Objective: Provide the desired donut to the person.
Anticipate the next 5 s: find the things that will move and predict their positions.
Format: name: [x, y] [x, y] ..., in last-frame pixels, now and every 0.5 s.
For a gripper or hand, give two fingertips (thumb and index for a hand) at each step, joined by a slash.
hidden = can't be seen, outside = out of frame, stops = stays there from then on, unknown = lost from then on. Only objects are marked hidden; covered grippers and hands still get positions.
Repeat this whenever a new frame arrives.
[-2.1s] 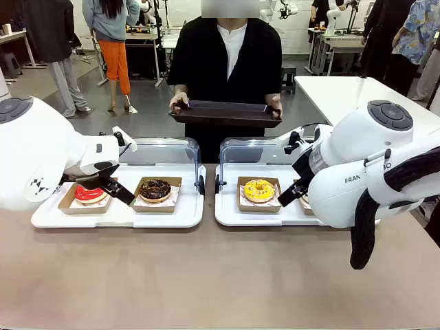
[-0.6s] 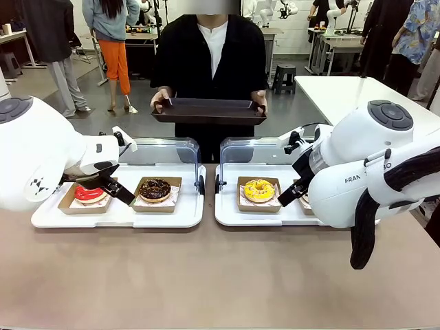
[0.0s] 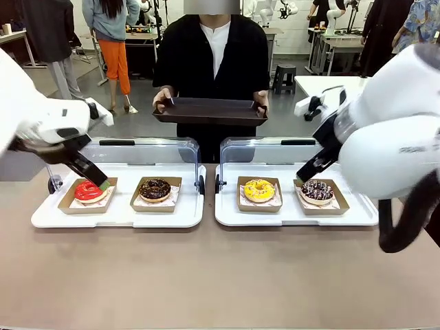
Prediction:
dark brown serving tray: [210, 111] [211, 112] [212, 112] [212, 111] [212, 111] [214, 111] [220, 110] [219, 110] [209, 109] [204, 110] [199, 111]
hand on the left: [170, 98]/[162, 110] [171, 97]/[163, 110] [172, 97]/[164, 110] [171, 96]/[163, 109] [171, 96]/[163, 109] [174, 97]/[166, 110] [177, 97]/[171, 109] [175, 97]/[169, 109] [168, 95]/[159, 106] [164, 97]/[154, 109] [159, 99]/[150, 112]
hand on the right: [259, 93]/[261, 112] [260, 93]/[262, 112] [261, 93]/[262, 111] [261, 91]/[263, 110] [262, 91]/[264, 110] [264, 91]/[266, 110] [269, 91]/[270, 108] [268, 92]/[269, 109] [260, 92]/[261, 110] [263, 95]/[267, 110] [267, 98]/[273, 111]
robot's left gripper: [104, 188]/[82, 171] [69, 160]/[46, 142] [68, 161]/[44, 143] [62, 143]/[48, 134] [30, 122]/[35, 120] outside/[12, 114] outside/[5, 124] outside/[1, 122] outside stops
robot's right gripper: [326, 163]/[300, 180] [384, 142]/[352, 164] [384, 143]/[353, 166] [387, 141]/[363, 154] [413, 119]/[416, 121] [434, 120]/outside [439, 133]/outside outside stops

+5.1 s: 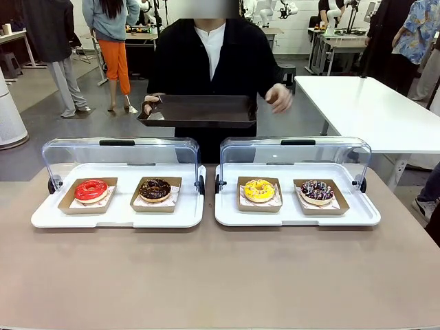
dark brown serving tray: [198, 111] [192, 109] [186, 107] [186, 105] [188, 106] [189, 108] [191, 110] stops
hand on the left: [158, 99]/[149, 112] [152, 97]/[142, 112] [146, 95]/[135, 111] [143, 93]/[134, 109] [143, 95]/[135, 110] [145, 97]/[136, 112] [149, 97]/[140, 112] stops
hand on the right: [267, 98]/[274, 111] [298, 112]/[309, 128] [323, 122]/[337, 142] [322, 123]/[338, 142] [320, 124]/[337, 143] [320, 126]/[337, 144] [324, 127]/[340, 146] [326, 127]/[343, 145] [325, 126]/[340, 145] stops
robot's right gripper: outside outside outside outside outside outside [405, 128]/[424, 143] [364, 161]/[377, 181] [360, 173]/[370, 193] [357, 173]/[368, 193] [350, 185]/[361, 206]

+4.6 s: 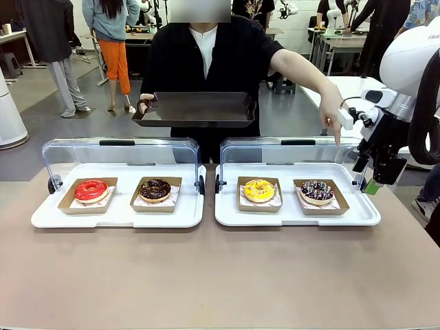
sprinkled chocolate donut in paper box: [320, 197] [320, 197] [320, 197] [320, 197] [320, 197] [320, 197] [320, 197] [320, 197] [321, 195] [322, 195] [328, 182]
dark brown serving tray: [194, 110] [193, 110] [192, 111] [192, 111] [192, 111] [196, 114] [200, 113] [203, 112] stops
hand on the left: [153, 97]/[144, 111] [152, 97]/[143, 112] [151, 98]/[142, 112] [151, 98]/[142, 112] [151, 98]/[141, 113] [154, 100]/[145, 115] [157, 99]/[148, 113] [160, 98]/[151, 112] stops
hand on the right: [324, 126]/[338, 145] [324, 126]/[338, 145] [323, 126]/[337, 144] [323, 125]/[336, 143] [305, 100]/[314, 104] [261, 96]/[264, 112] [251, 96]/[255, 116] [252, 94]/[257, 115] stops
robot's right gripper: [357, 173]/[368, 193] [348, 187]/[358, 207] [343, 189]/[351, 210] [337, 195]/[344, 216] [334, 197]/[340, 218] [337, 196]/[342, 216] [337, 197]/[343, 217] [338, 205]/[340, 215] [339, 210]/[339, 210] [339, 210]/[339, 210] [350, 198]/[350, 198]

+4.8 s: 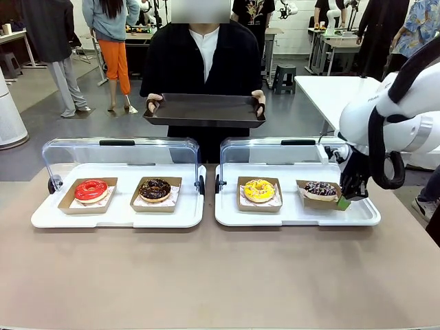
sprinkled chocolate donut in paper box: [322, 195] [336, 163] [350, 131] [354, 118] [353, 117] [351, 115] [351, 115] [342, 101] [317, 84] [286, 95] [254, 106]
dark brown serving tray: [204, 111] [206, 110] [208, 108] [209, 112] [208, 119] [208, 126] [209, 127] [208, 127] [207, 127] stops
hand on the left: [162, 98]/[152, 111] [162, 99]/[154, 111] [163, 100]/[156, 110] [160, 103]/[154, 113] [155, 107]/[149, 120] [149, 111]/[144, 127] [150, 112]/[145, 128] [150, 112]/[145, 129] [150, 113]/[143, 128] stops
hand on the right: [252, 93]/[259, 113] [255, 93]/[261, 112] [257, 92]/[263, 110] [259, 95]/[267, 114] [260, 99]/[271, 121] [261, 103]/[275, 129] [262, 104]/[277, 129] [262, 105]/[277, 130] [261, 104]/[275, 129] stops
robot's right gripper: [342, 206]/[342, 206] [370, 184]/[370, 185] [388, 135]/[389, 136] [382, 119]/[382, 119] [386, 114]/[386, 115] [385, 115]/[386, 115] [385, 115]/[386, 115] [383, 110]/[384, 110] [337, 75]/[337, 76] [280, 101]/[280, 102] [273, 107]/[273, 108]

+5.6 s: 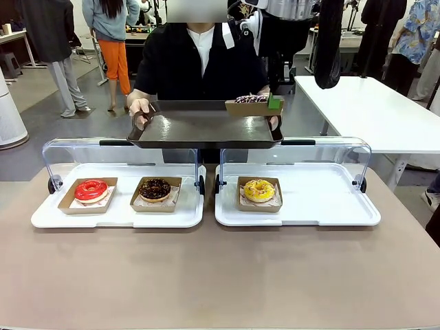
sprinkled chocolate donut in paper box: [254, 106] [248, 108] [248, 113] [250, 118] [248, 118] [249, 121] [251, 123] [252, 123] [253, 122] [254, 121] [253, 114]
dark brown serving tray: [206, 125] [204, 125] [204, 125] [204, 126] [203, 126] [204, 126] [206, 126] [207, 125] [208, 125] [210, 123] [211, 116]
hand on the left: [148, 111]/[142, 126] [147, 111]/[141, 126] [147, 112]/[141, 127] [147, 112]/[141, 128] [146, 112]/[140, 128] [147, 111]/[141, 127] [148, 110]/[142, 126] [150, 110]/[144, 125] [150, 110]/[144, 125] [151, 108]/[146, 124] [156, 104]/[150, 118]
hand on the right: [261, 102]/[274, 127] [259, 102]/[272, 127] [259, 103]/[273, 127] [259, 103]/[273, 128] [258, 103]/[272, 128] [259, 102]/[273, 127] [259, 100]/[275, 125] [259, 99]/[276, 123] [259, 98]/[277, 122] [260, 98]/[278, 120] [264, 93]/[277, 112]
robot's right gripper: [273, 107]/[273, 107] [264, 110]/[265, 110] [267, 113]/[267, 114] [266, 121]/[266, 121] [264, 122]/[264, 122] [263, 119]/[265, 127] [263, 118]/[267, 129] [269, 113]/[276, 129] [297, 93]/[308, 107] [350, 97]/[365, 114] [360, 113]/[375, 131]

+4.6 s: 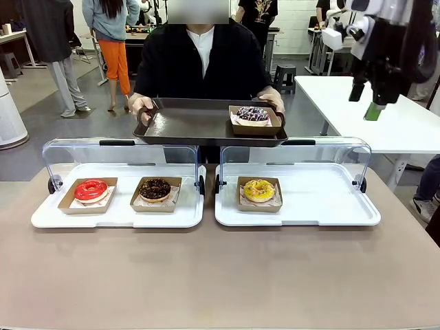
sprinkled chocolate donut in paper box: [254, 120] [252, 112] [251, 106] [252, 109] [253, 109] [254, 109] [256, 110] [260, 107] [262, 105] stops
dark brown serving tray: [210, 122] [211, 115] [212, 109] [218, 112] [220, 113] [221, 113] [222, 113] [225, 110] [227, 107] stops
hand on the left: [152, 107]/[146, 123] [157, 103]/[151, 117] [162, 100]/[157, 111] [168, 102]/[164, 112] [170, 104]/[166, 113] [171, 104]/[167, 114] [173, 104]/[169, 115] [176, 101]/[172, 112] [147, 97]/[137, 103] [103, 104]/[87, 116] [87, 121]/[69, 142]
hand on the right: [261, 98]/[278, 119] [265, 92]/[276, 111] [269, 90]/[274, 105] [267, 97]/[271, 110] [267, 95]/[273, 109] [268, 96]/[274, 109] [271, 97]/[275, 110] [274, 95]/[280, 107] [275, 94]/[281, 105] [276, 93]/[282, 104] [275, 90]/[282, 101]
robot's right gripper: [355, 102]/[369, 120] [360, 112]/[374, 131] [360, 111]/[374, 129] [360, 111]/[374, 129] [361, 109]/[377, 125] [390, 109]/[408, 120] [388, 115]/[402, 124] [390, 115]/[406, 125] [398, 116]/[414, 127] stops

